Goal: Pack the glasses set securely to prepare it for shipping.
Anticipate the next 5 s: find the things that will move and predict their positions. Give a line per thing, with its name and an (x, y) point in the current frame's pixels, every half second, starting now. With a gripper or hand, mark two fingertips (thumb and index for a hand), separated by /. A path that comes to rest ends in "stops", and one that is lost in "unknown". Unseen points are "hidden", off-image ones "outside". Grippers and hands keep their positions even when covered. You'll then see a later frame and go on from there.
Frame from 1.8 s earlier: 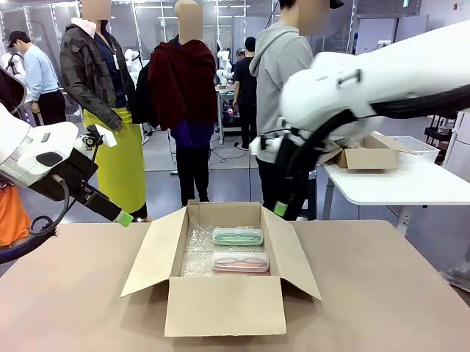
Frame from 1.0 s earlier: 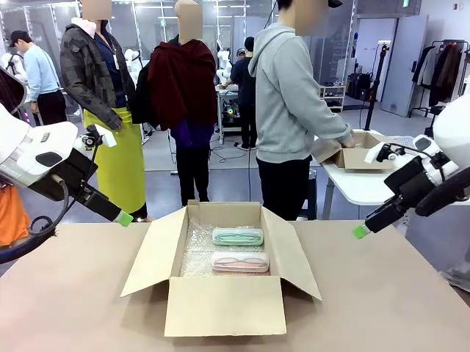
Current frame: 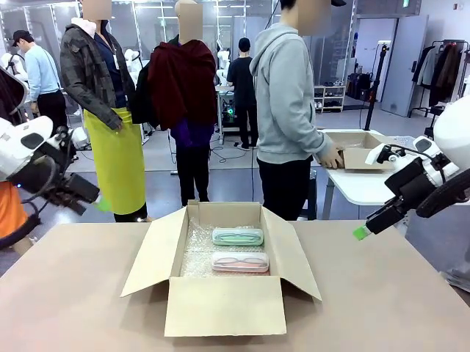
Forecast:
cardboard box with glasses cases: (224, 265) (224, 265) (224, 265) (224, 265) (224, 265) (224, 265) (224, 266) (225, 266) (214, 269) (163, 268) (107, 266)
green glasses case: (238, 237) (238, 237) (238, 237) (238, 237) (238, 237) (238, 237) (238, 237) (240, 237) (232, 239) (187, 238) (139, 237)
pink glasses case: (240, 262) (240, 262) (240, 262) (240, 262) (240, 262) (240, 262) (240, 262) (242, 263) (233, 265) (185, 264) (131, 262)
robot's left gripper: (109, 210)/(88, 210) (102, 228)/(86, 245) (131, 242)/(119, 262) (143, 243)/(137, 265) (153, 245)/(151, 257) (150, 247)/(149, 249) (150, 239)/(150, 240) (150, 240)/(150, 240) (139, 243)/(139, 244) (83, 245)/(83, 246) (21, 245)/(21, 246)

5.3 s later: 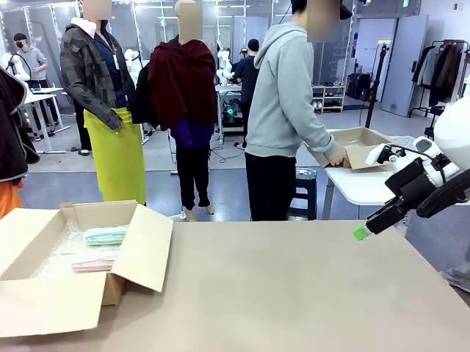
cardboard box with only bubble wrap: (358, 149) (347, 145) (323, 134) (286, 149) (256, 167) (254, 201) (234, 235) (229, 261) stops
hand on the left: (344, 150)/(342, 161) (332, 146)/(328, 155) (281, 133)/(275, 147) (238, 140)/(230, 152) (205, 148)/(195, 160) (208, 165)/(202, 172) (195, 178)/(187, 178) (183, 205)/(175, 206) (184, 209)/(175, 212) (185, 206)/(179, 210) (216, 203)/(210, 209)
hand on the right: outside outside (312, 118)/(308, 127) (310, 134)/(307, 149) (307, 153)/(307, 169) (296, 175)/(303, 179) (268, 183)/(278, 187) (269, 206)/(277, 208) (269, 209)/(278, 212) (285, 206)/(289, 211) (299, 203)/(300, 210)
robot's left gripper: outside outside outside outside outside outside (19, 186)/(19, 176) (40, 210)/(41, 194) stops

